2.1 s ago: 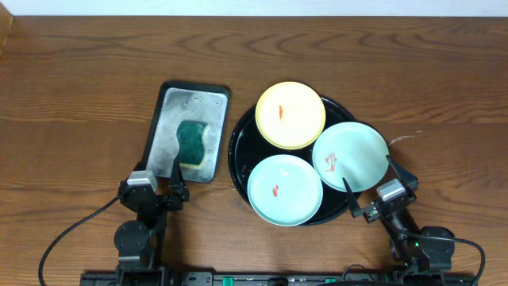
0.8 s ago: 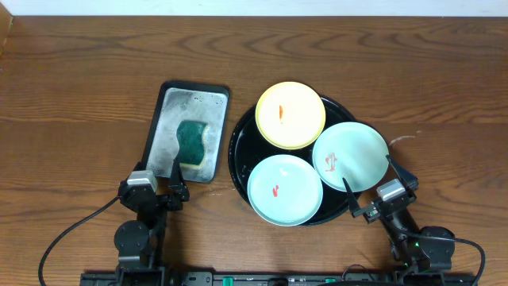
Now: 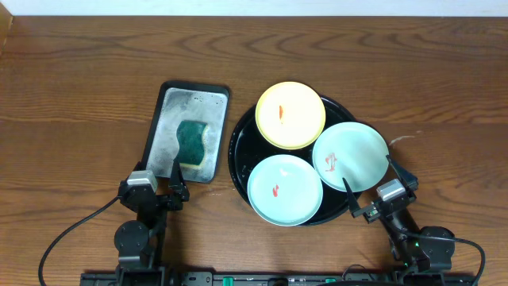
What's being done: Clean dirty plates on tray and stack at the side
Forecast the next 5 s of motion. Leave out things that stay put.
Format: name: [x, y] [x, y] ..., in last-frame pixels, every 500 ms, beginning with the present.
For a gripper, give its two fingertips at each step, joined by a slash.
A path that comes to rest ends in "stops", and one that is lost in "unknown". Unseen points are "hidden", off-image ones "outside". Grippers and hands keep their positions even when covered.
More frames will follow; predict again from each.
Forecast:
robot's left gripper: [143, 164]/[176, 161] [150, 153]/[185, 157] [141, 128]/[180, 135] [155, 122]/[189, 120] [163, 144]/[193, 138] [181, 135]/[202, 132] [195, 137]/[197, 137] [179, 132]/[202, 132] [172, 144]/[194, 144] [180, 148]/[183, 148] [175, 151]/[202, 151]
robot's right gripper: [344, 179]/[384, 158] [347, 174]/[390, 153] [356, 167]/[402, 139] [351, 135]/[388, 118] [341, 128]/[371, 124] [328, 127]/[359, 118] stops

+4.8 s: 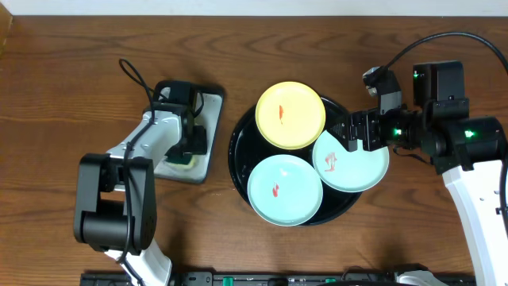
green and yellow sponge: [183, 147] [185, 147] [186, 147] [185, 148] [183, 149] [182, 151] [182, 152] [182, 152] [182, 152] [182, 152] [191, 136]
robot's left gripper: [175, 149]/[200, 149] [174, 149]/[201, 149] [174, 144]/[197, 143] [181, 147]/[187, 147] [174, 150]/[193, 150] [170, 146]/[192, 145] [173, 151]/[194, 150] [172, 152]/[194, 153] [170, 146]/[193, 146] [176, 147]/[192, 147] [182, 148]/[185, 148]

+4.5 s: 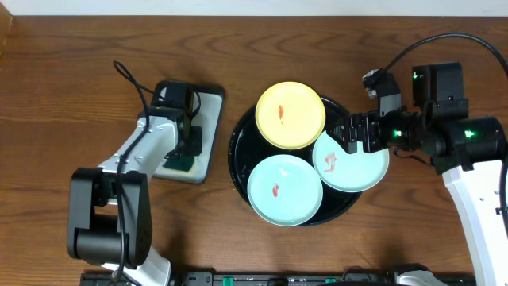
green and yellow sponge: [182, 152] [191, 136] [200, 121] [216, 110] [254, 116] [283, 121] [274, 119] [272, 117] [270, 114] [271, 113] [275, 116]
mint plate with red spot: [285, 190] [285, 190] [285, 190] [285, 190] [285, 190] [285, 190] [284, 189] [280, 187] [276, 185] stops
robot's left gripper: [176, 147]/[192, 147] [182, 148]/[185, 148] [182, 144]/[184, 144] [223, 96]/[225, 96] [287, 88]/[289, 88] [288, 113]/[291, 113] [271, 111]/[273, 111] [296, 113]/[299, 113] [289, 118]/[292, 118] [266, 106]/[268, 107] [277, 115]/[279, 115]
robot's right gripper: [328, 131]/[359, 123] [328, 131]/[359, 123] [334, 123]/[360, 117] [328, 105]/[348, 105] [316, 114]/[325, 114] [317, 118]/[317, 118] [317, 119]/[317, 119] [320, 120]/[320, 120] [320, 122]/[320, 122] [316, 122]/[316, 122] [320, 125]/[320, 125]

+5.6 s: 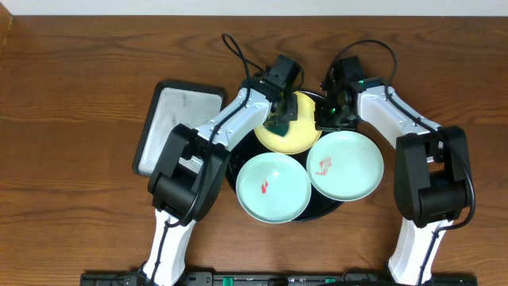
green and yellow sponge: [280, 119] [290, 128] hidden hidden [221, 97] [206, 106] [259, 101] [291, 93] [291, 94] [284, 100] [302, 95]
mint plate with red squiggle: [345, 165] [345, 165] [340, 165] [338, 174] [338, 176] [338, 177] stops
mint plate with red spot: [274, 188] [274, 189] [268, 184] [264, 188] stops
robot's left gripper: [285, 114]/[287, 114] [287, 123]/[290, 123] [266, 107]/[268, 108] [258, 89]/[261, 89] [209, 90]/[212, 91] [190, 108]/[193, 108] [275, 89]/[278, 89] [290, 93]/[292, 93] [292, 87]/[295, 87] [281, 97]/[284, 97] [305, 87]/[308, 87]

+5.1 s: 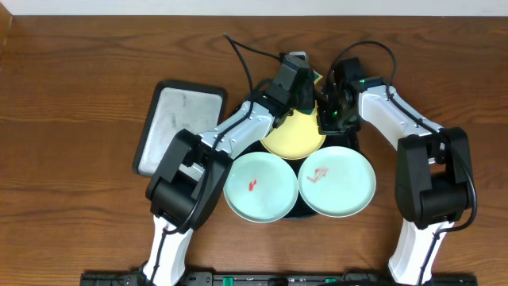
green and yellow sponge: [306, 93] [287, 100] [263, 112] [219, 110] [174, 133] [173, 149] stops
yellow plate: [292, 127] [292, 128] [292, 130] [297, 124] [307, 108] stops
robot's left gripper: [306, 87]/[308, 87] [275, 88]/[277, 89] [270, 112]/[273, 112] [198, 100]/[201, 100] [166, 130]/[168, 130] [168, 139]/[171, 138] stops
robot's right gripper: [324, 131]/[324, 131] [324, 130]/[324, 130] [324, 132]/[324, 132] [332, 119]/[332, 119] [345, 96]/[345, 96] [333, 92]/[333, 92] [324, 91]/[324, 91] [324, 91]/[324, 91] [324, 91]/[324, 91] [323, 95]/[323, 95] [320, 97]/[320, 97]

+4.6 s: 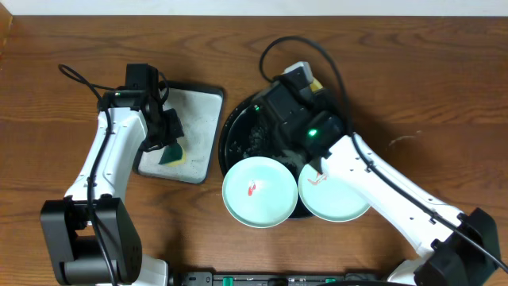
yellow plate: [307, 104] [306, 105] [332, 108] [392, 120] [419, 142] [425, 147] stops
mint plate with red squiggle: [337, 186] [337, 186] [337, 186] [337, 186] [337, 186] [337, 186] [339, 185] [338, 184] [337, 184] [337, 184] [332, 164]
robot's right gripper: [326, 95]/[326, 95] [317, 97]/[317, 97] [358, 106]/[358, 106] [462, 134]/[462, 134] [452, 157]/[463, 170] [408, 160]/[425, 174] [376, 193]/[383, 196] [371, 146]/[371, 146] [355, 160]/[369, 165] [356, 197]/[370, 203] [360, 202]/[360, 202]

